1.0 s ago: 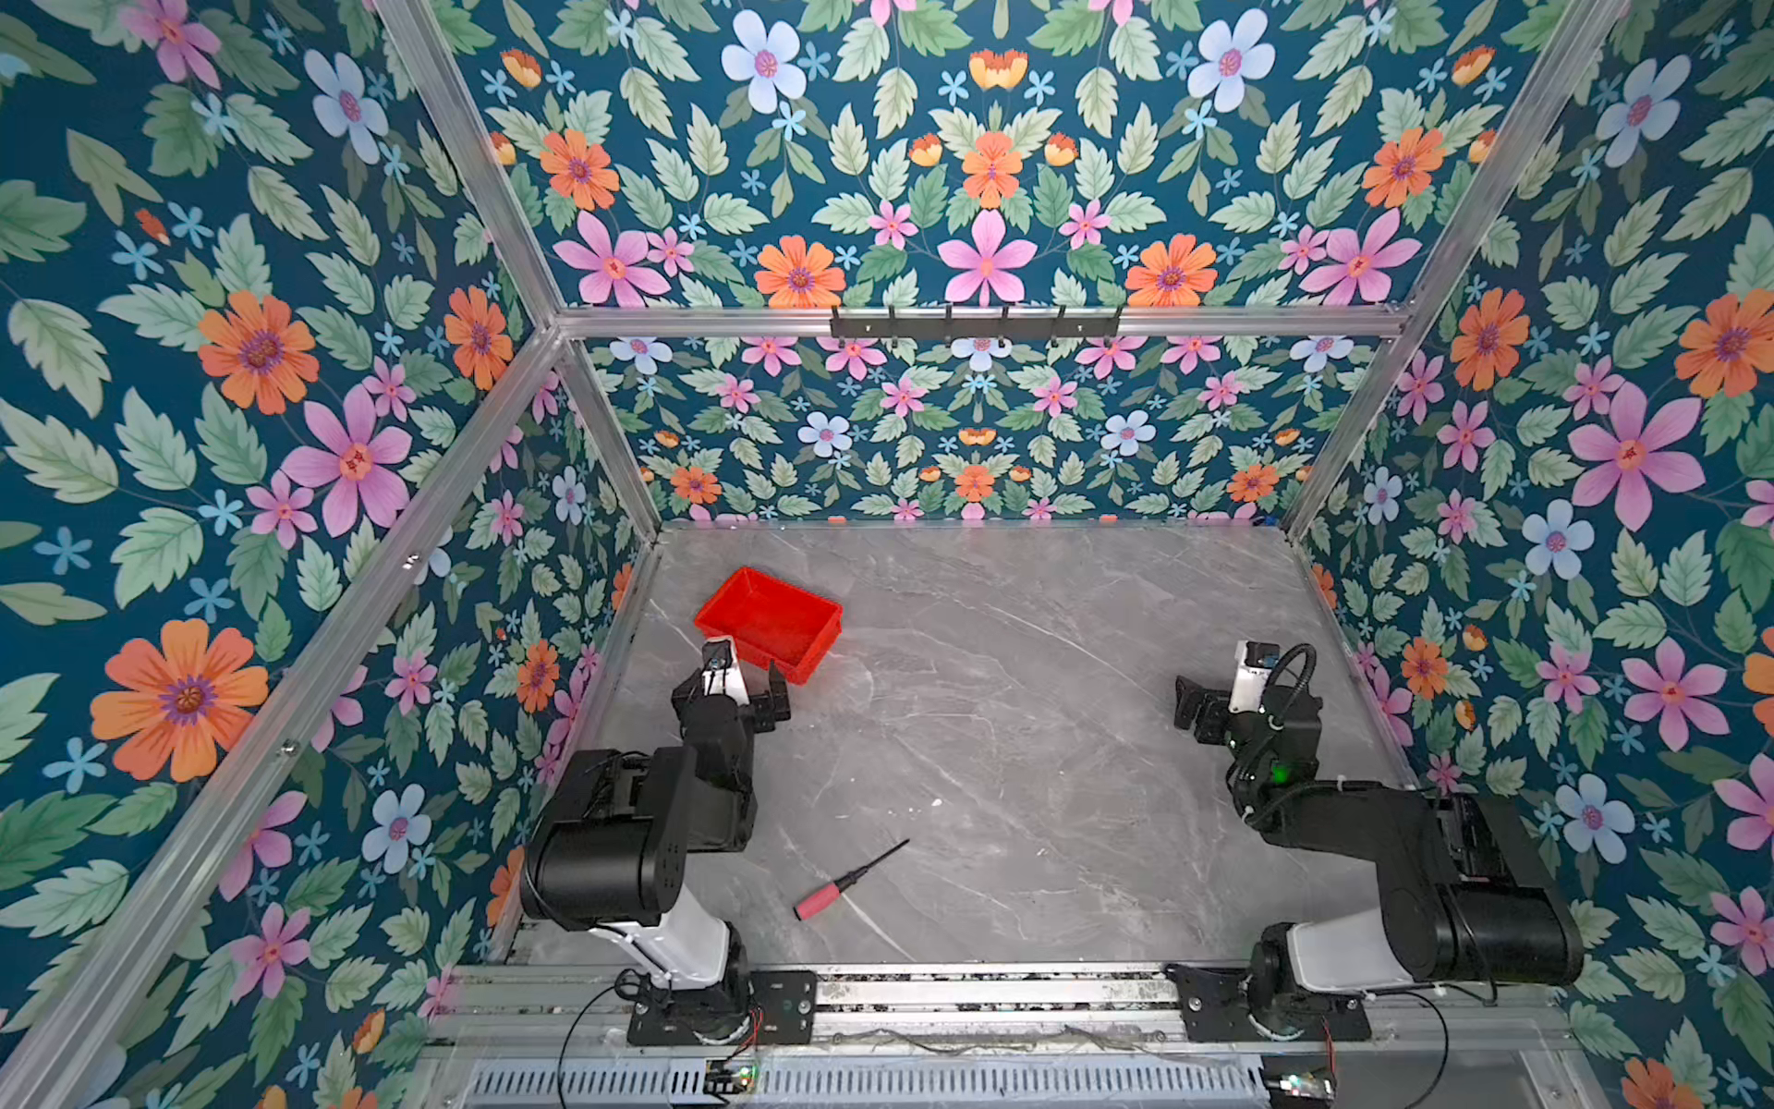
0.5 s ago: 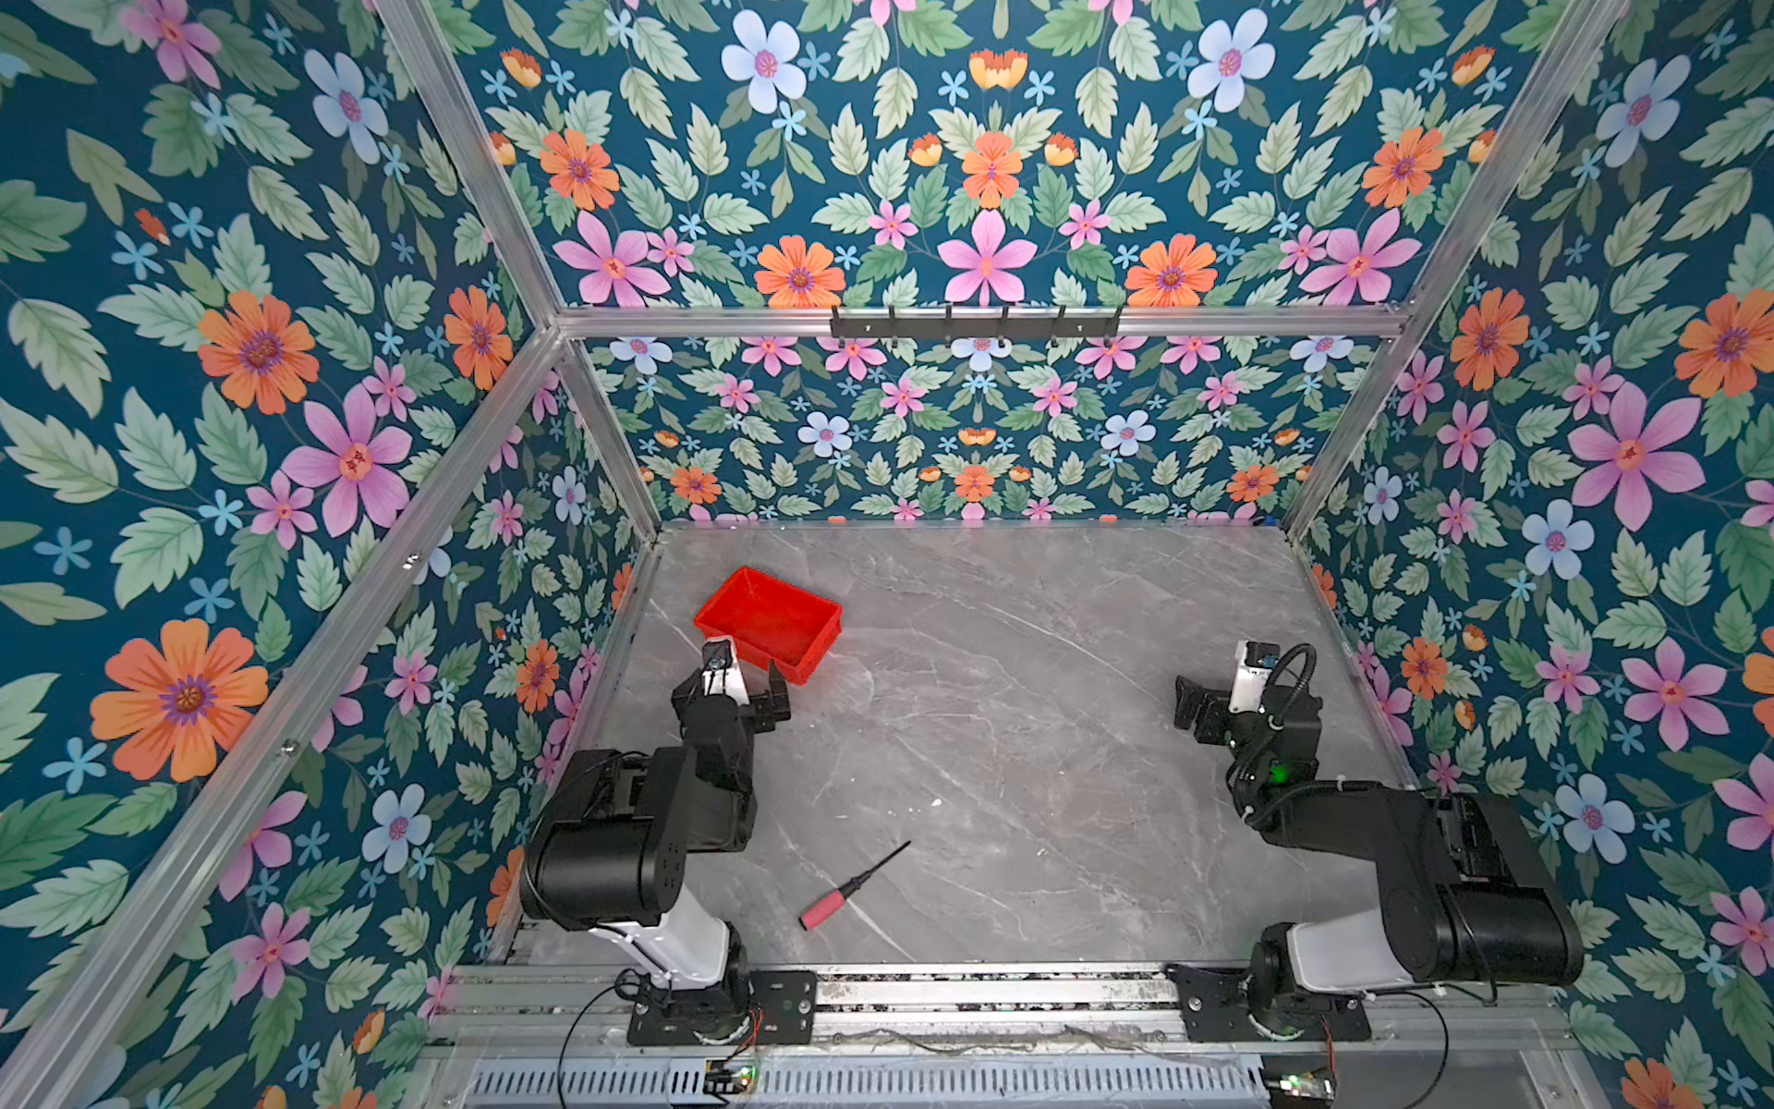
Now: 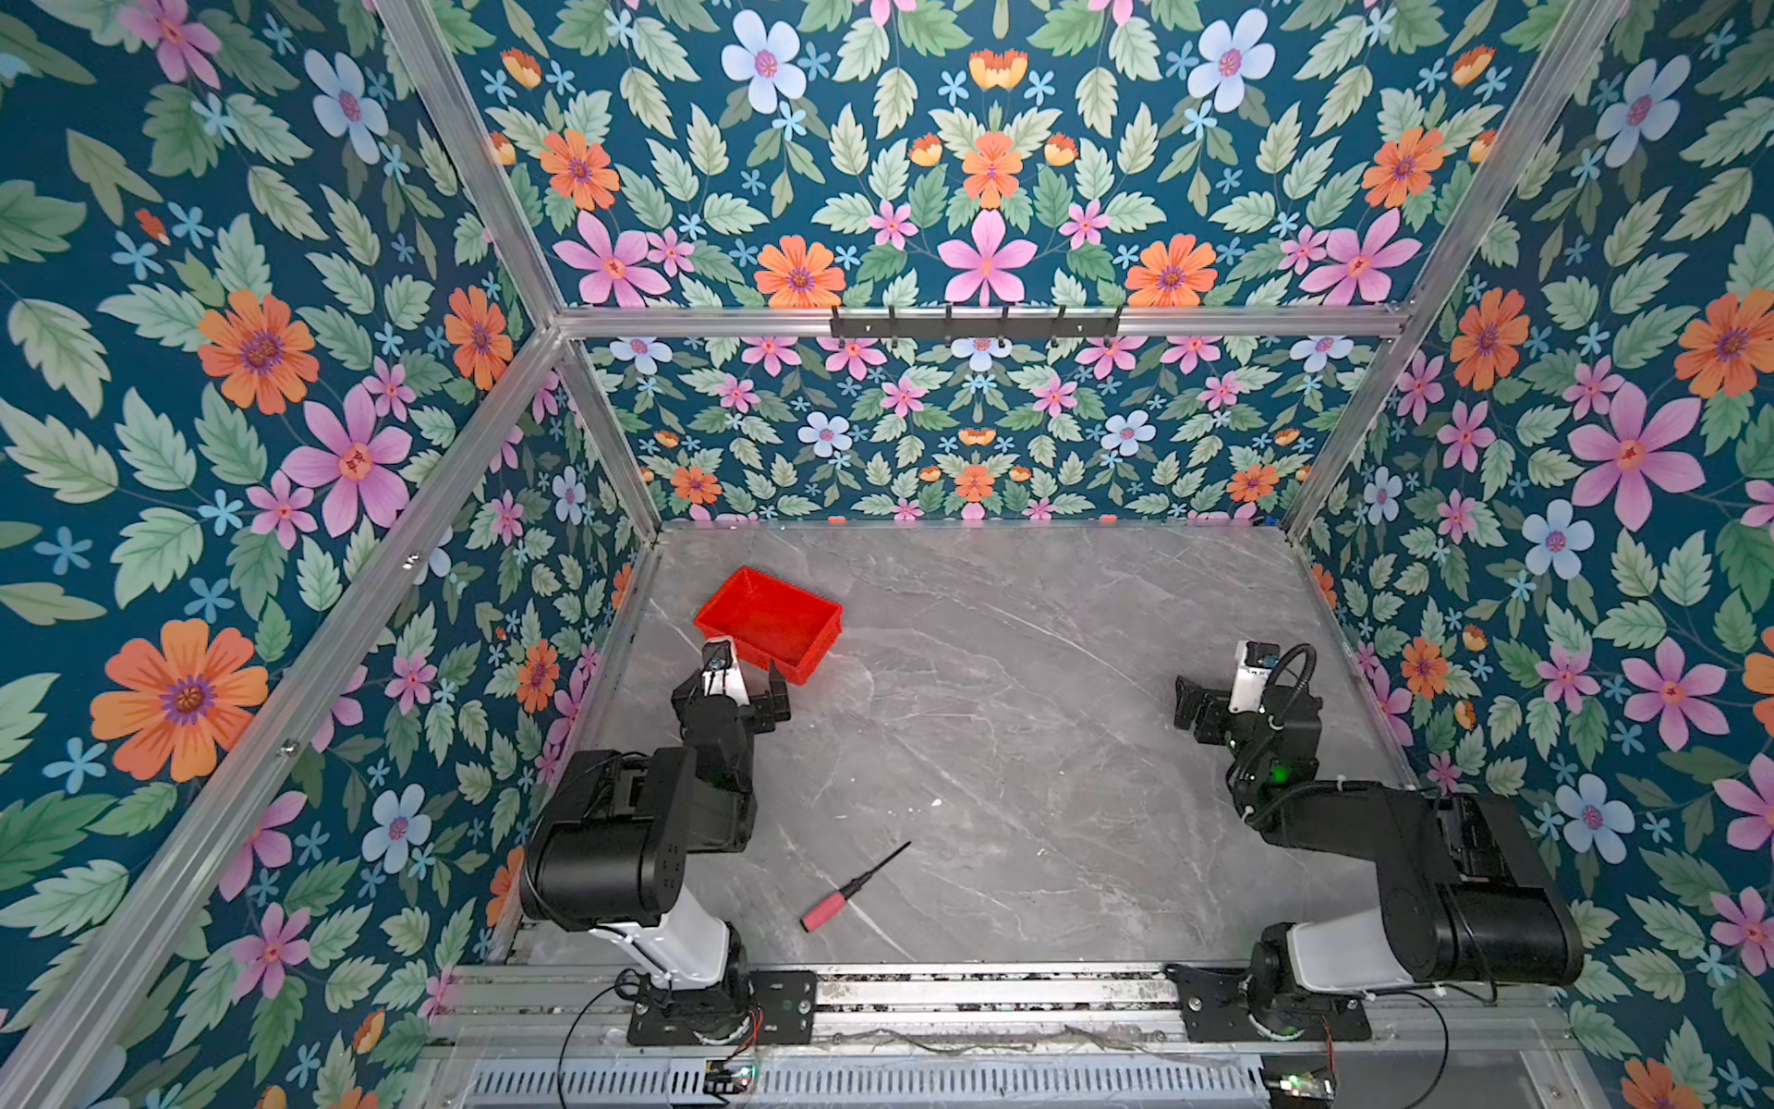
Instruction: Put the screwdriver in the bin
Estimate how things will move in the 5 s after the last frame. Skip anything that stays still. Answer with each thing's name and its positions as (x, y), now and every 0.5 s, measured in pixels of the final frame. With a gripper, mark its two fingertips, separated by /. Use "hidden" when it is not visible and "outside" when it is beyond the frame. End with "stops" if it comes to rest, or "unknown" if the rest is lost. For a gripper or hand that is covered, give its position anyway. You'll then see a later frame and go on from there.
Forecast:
left gripper: (687, 671)/(776, 663) (685, 649)/(779, 638) (734, 652)/(821, 657) (809, 707)/(869, 735) (841, 800)/(886, 837) (837, 859)/(887, 895) (824, 879)/(873, 912) (831, 879)/(871, 905) (832, 874)/(870, 899) (851, 857)/(882, 876) (868, 812)/(890, 826)
right gripper: (1178, 676)/(1264, 682) (1184, 660)/(1275, 665) (1149, 681)/(1237, 673) (1100, 731)/(1175, 705) (1061, 796)/(1122, 755) (1051, 839)/(1109, 792) (1051, 843)/(1109, 796) (1055, 845)/(1111, 798) (1056, 846)/(1112, 798) (1051, 837)/(1109, 790) (1039, 821)/(1098, 773)

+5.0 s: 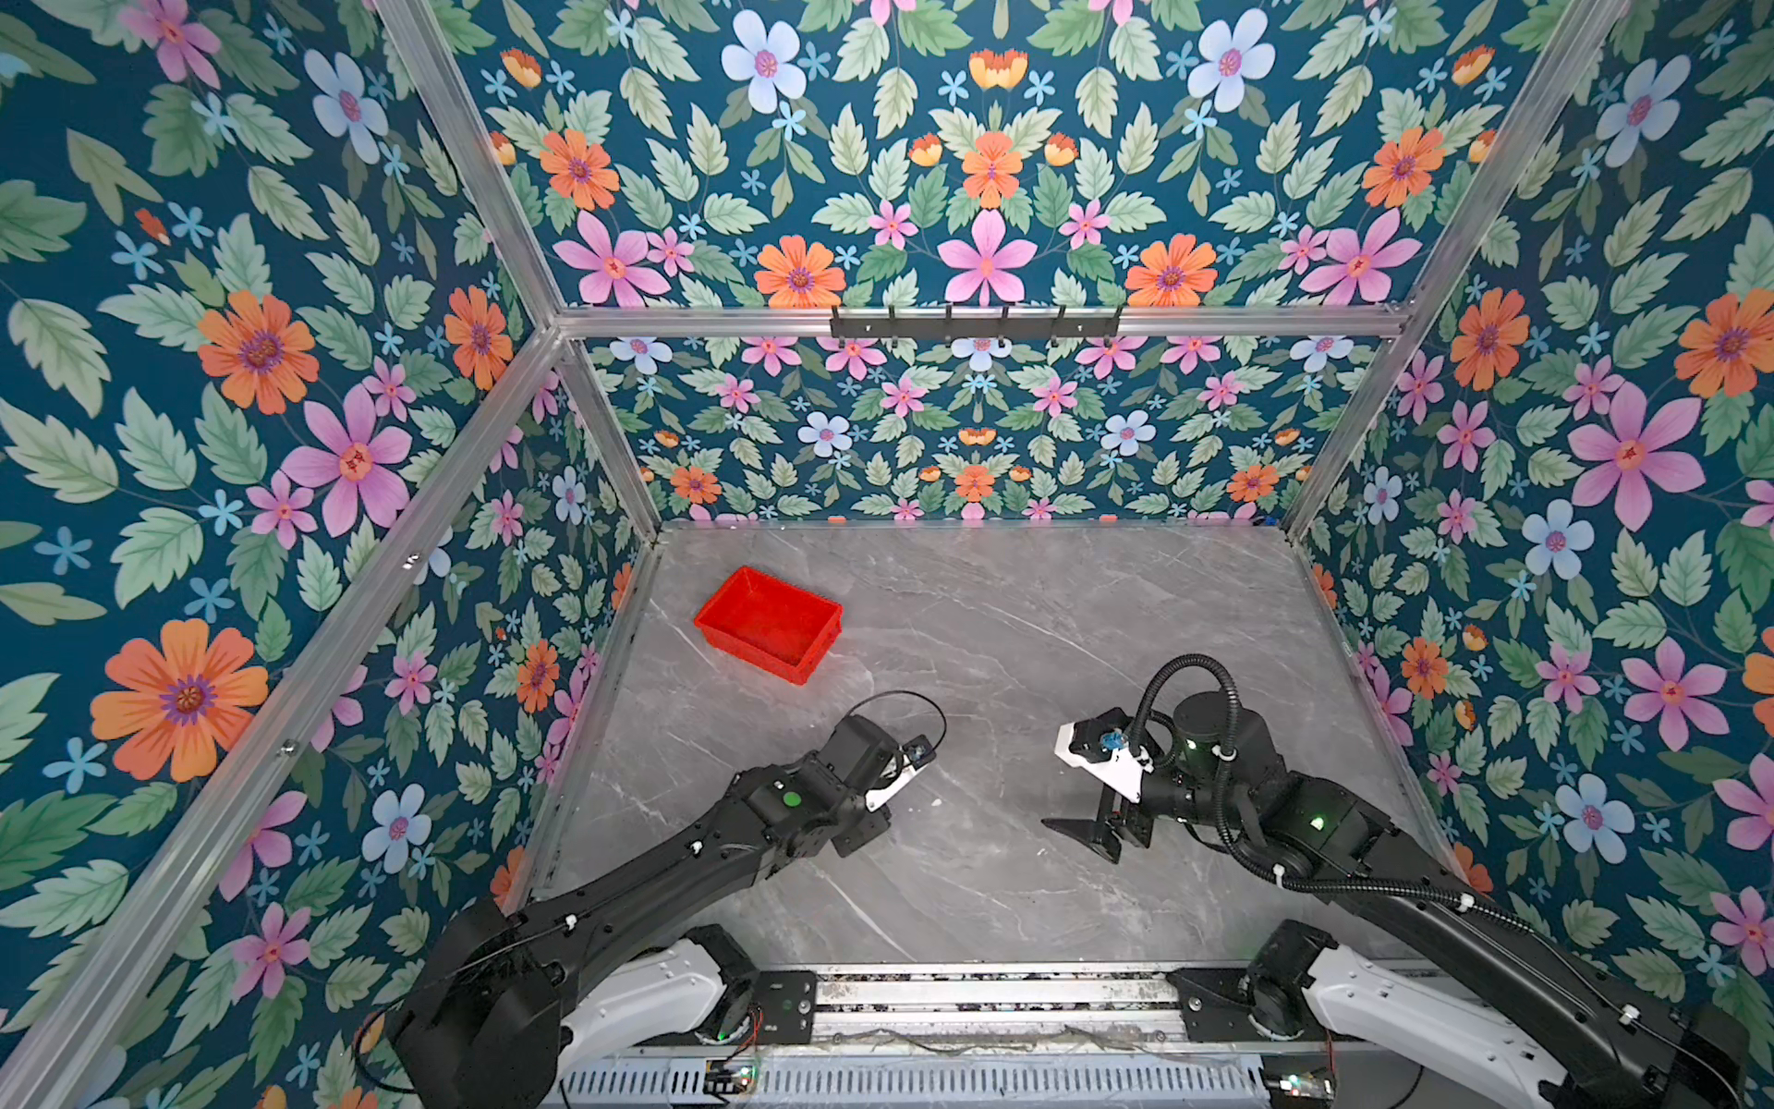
red-handled screwdriver: hidden hidden hidden (807, 632) hidden (768, 627) hidden hidden hidden hidden hidden
left gripper: (868, 812)/(890, 826) (877, 728)/(899, 739) (855, 669)/(878, 675) (789, 618)/(808, 612) (764, 609)/(781, 598) (757, 619)/(782, 606) (742, 615)/(792, 590) (715, 597)/(787, 563) (702, 628)/(789, 608) (695, 662)/(787, 652) (696, 683)/(781, 677)
right gripper: (1039, 821)/(1098, 774) (1030, 794)/(1091, 750) (1012, 765)/(1073, 726) (975, 728)/(1036, 693) (949, 701)/(1012, 669) (951, 701)/(1015, 671) (952, 700)/(1020, 670) (979, 688)/(1054, 663) (1081, 664)/(1167, 653) (1168, 655)/(1260, 656) (1191, 674)/(1280, 680)

